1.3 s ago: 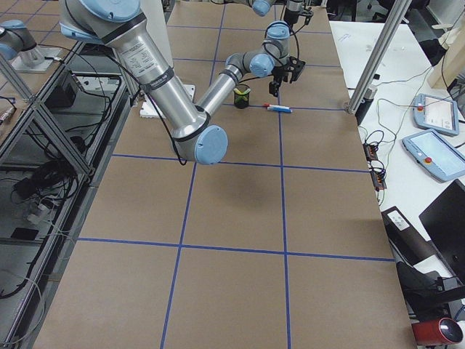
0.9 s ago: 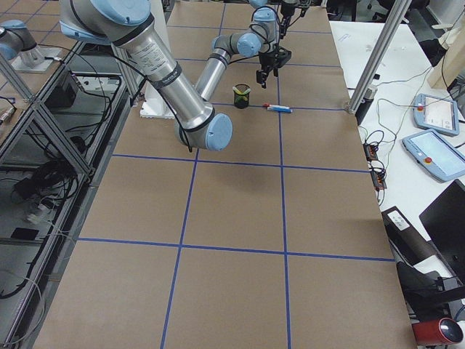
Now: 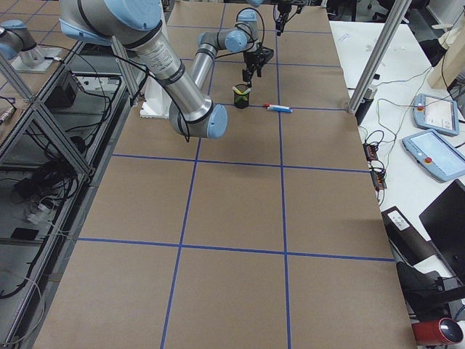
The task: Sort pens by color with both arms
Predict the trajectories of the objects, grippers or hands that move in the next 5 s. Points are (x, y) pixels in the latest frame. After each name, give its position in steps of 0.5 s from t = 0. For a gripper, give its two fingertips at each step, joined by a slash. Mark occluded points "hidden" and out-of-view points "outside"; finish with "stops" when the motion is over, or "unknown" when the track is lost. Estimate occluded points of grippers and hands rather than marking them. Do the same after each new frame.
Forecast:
robot's right gripper: (259, 78)/(250, 87) (253, 81)/(247, 90) (250, 84)/(244, 92) (249, 88)/(245, 94) stops

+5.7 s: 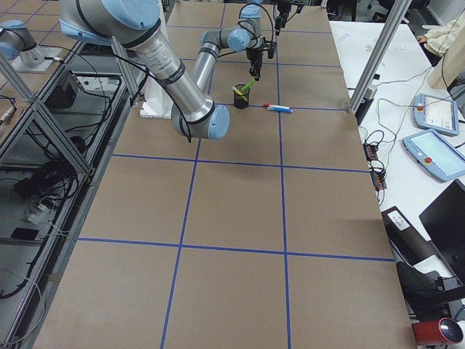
green highlighter pen: (246, 87) (254, 86) (263, 84) (270, 84) (272, 86) (274, 89) (277, 92) (278, 94) (279, 95) (279, 91) (279, 88)
robot's left gripper: (282, 29)/(276, 36) (282, 30)/(276, 37) (281, 30)/(276, 37) (281, 30)/(276, 37) (281, 30)/(276, 37) (281, 30)/(276, 37) (280, 30)/(276, 37) (280, 30)/(276, 37) (280, 30)/(276, 38) (277, 36)/(275, 44) (271, 42)/(273, 50)
robot's right gripper: (258, 79)/(257, 81) (264, 76)/(264, 78) (272, 77)/(272, 80) (280, 77)/(280, 79) (284, 81)/(284, 83) (285, 83)/(285, 85) (286, 85)/(286, 87) (284, 85)/(285, 88) (284, 83)/(286, 89) (289, 85)/(291, 97) (293, 93)/(293, 108)

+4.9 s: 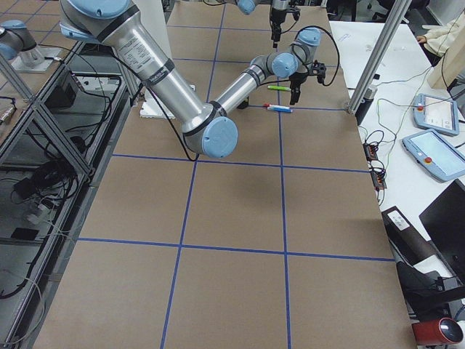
robot's left gripper: (272, 41)/(274, 49) (263, 48)/(268, 56) (253, 57)/(260, 66) (245, 70)/(252, 81) (243, 80)/(248, 91) (239, 84)/(244, 94) (235, 86)/(239, 96) (234, 88)/(237, 96) stops
robot's right gripper: (291, 89)/(292, 104) (296, 108)/(298, 124) (295, 117)/(298, 132) (293, 115)/(296, 130) (292, 115)/(295, 129) (290, 115)/(294, 130) (289, 117)/(293, 131) stops

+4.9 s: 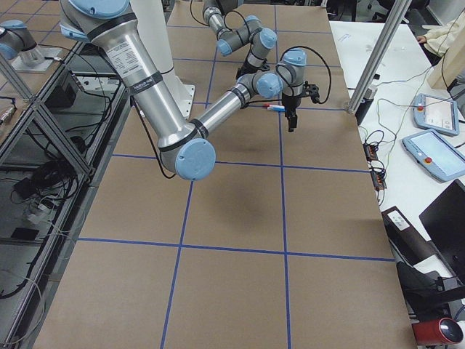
robot's left gripper: (235, 90)/(236, 94) (235, 91)/(236, 93) (235, 91)/(236, 93) (237, 83)/(237, 85) (241, 69)/(242, 71) (258, 54)/(259, 55) (273, 51)/(273, 52) (284, 62)/(285, 63) (280, 69)/(281, 71) (277, 72)/(277, 74) (273, 76)/(273, 78)

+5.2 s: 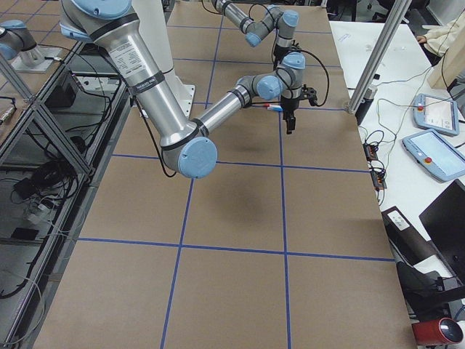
robot's left gripper: (273, 77)/(273, 78) (270, 80)/(270, 82) (267, 82)/(267, 84) (270, 79)/(270, 80) (270, 78)/(270, 79) (269, 77)/(269, 79) (270, 76)/(269, 79) (276, 62)/(276, 69) (286, 36)/(284, 42) (293, 10)/(289, 17) outside
robot's right gripper: (285, 120)/(289, 134) (285, 122)/(289, 135) (287, 123)/(290, 136) (287, 123)/(291, 137) (287, 124)/(291, 137) (287, 124)/(291, 137) (287, 124)/(291, 137) (290, 123)/(294, 136) (302, 130)/(307, 145) (313, 149)/(319, 166) (312, 167)/(319, 187)

